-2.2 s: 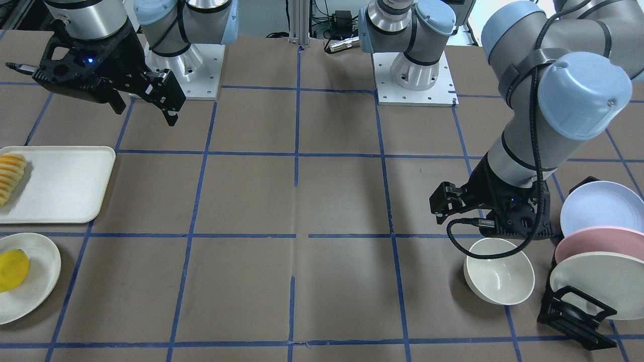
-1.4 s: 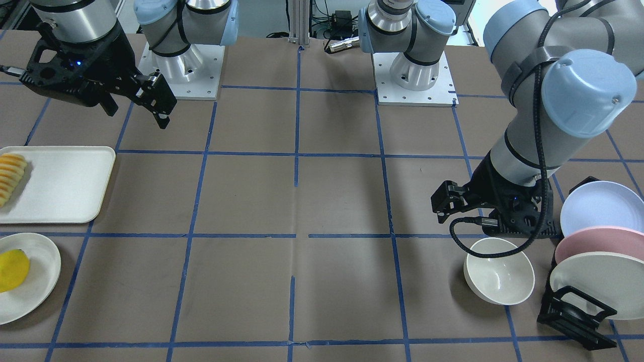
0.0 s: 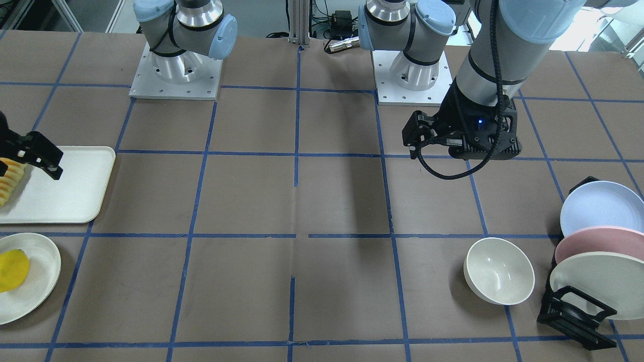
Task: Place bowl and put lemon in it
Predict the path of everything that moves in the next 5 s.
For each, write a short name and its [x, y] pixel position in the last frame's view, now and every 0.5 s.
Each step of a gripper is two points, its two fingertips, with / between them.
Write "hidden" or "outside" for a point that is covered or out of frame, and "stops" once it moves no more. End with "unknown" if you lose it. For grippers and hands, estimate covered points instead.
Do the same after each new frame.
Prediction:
white bowl: [499, 270] [499, 270] [499, 270] [499, 270] [499, 270] [499, 270] [495, 270] [492, 270] [485, 267] [475, 262] [390, 246]
yellow lemon: [11, 270] [11, 270] [11, 270] [11, 270] [11, 270] [11, 268] [6, 230] [2, 191] [28, 176] [77, 177] [85, 176]
robot's left gripper: [461, 158]/[414, 157] [461, 153]/[414, 153] [468, 159]/[421, 159] [510, 210]/[466, 212] [531, 244]/[491, 245] [536, 261]/[498, 262] [535, 270]/[498, 270] [530, 273]/[496, 273] [513, 272]/[513, 272] [503, 264]/[503, 264] [423, 248]/[423, 248]
robot's right gripper: [59, 175]/[8, 171] [4, 213]/outside outside [5, 270]/outside [19, 274]/outside [26, 274]/outside [10, 266]/outside outside [43, 180]/[9, 177] [98, 180]/[65, 175] [105, 180]/[73, 174]

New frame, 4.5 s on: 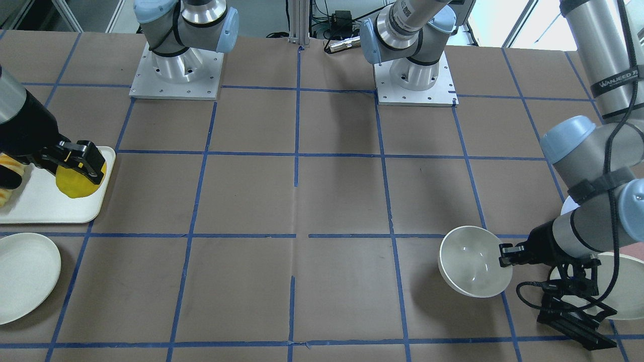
white bowl: [475, 261] [385, 245] [324, 239] [302, 236] [300, 231] stops
yellow lemon: [79, 177] [85, 176] [93, 173] [115, 173] [150, 177] [186, 196] [225, 217] [267, 232] [297, 237] stops
robot's left gripper: [501, 263]/[501, 263] [417, 248]/[417, 248] [346, 249]/[346, 249] [331, 241]/[331, 241] [329, 236]/[329, 236] [335, 239]/[331, 238] [371, 238]/[335, 234] [406, 225]/[364, 221] [437, 203]/[394, 199] [451, 168]/[405, 164] [461, 168]/[414, 165]
robot's right gripper: [98, 180]/[66, 175] [105, 180]/[73, 174] [110, 178]/[78, 172] [121, 171]/[91, 165] [166, 180]/[135, 175] [209, 194]/[180, 189] [239, 219]/[210, 216] [289, 232]/[262, 228] [310, 239]/[284, 237] stops

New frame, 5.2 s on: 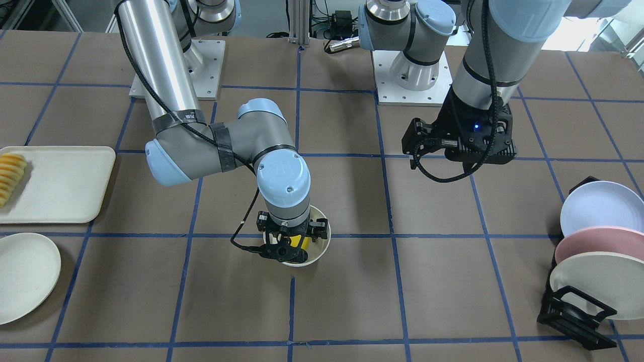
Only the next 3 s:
robot's right gripper: [311, 237]/[277, 233] [307, 232]/[269, 227] [247, 194]/[203, 184] [175, 146]/[125, 136] [168, 136]/[118, 127] [173, 128]/[124, 121] [182, 130]/[134, 125]

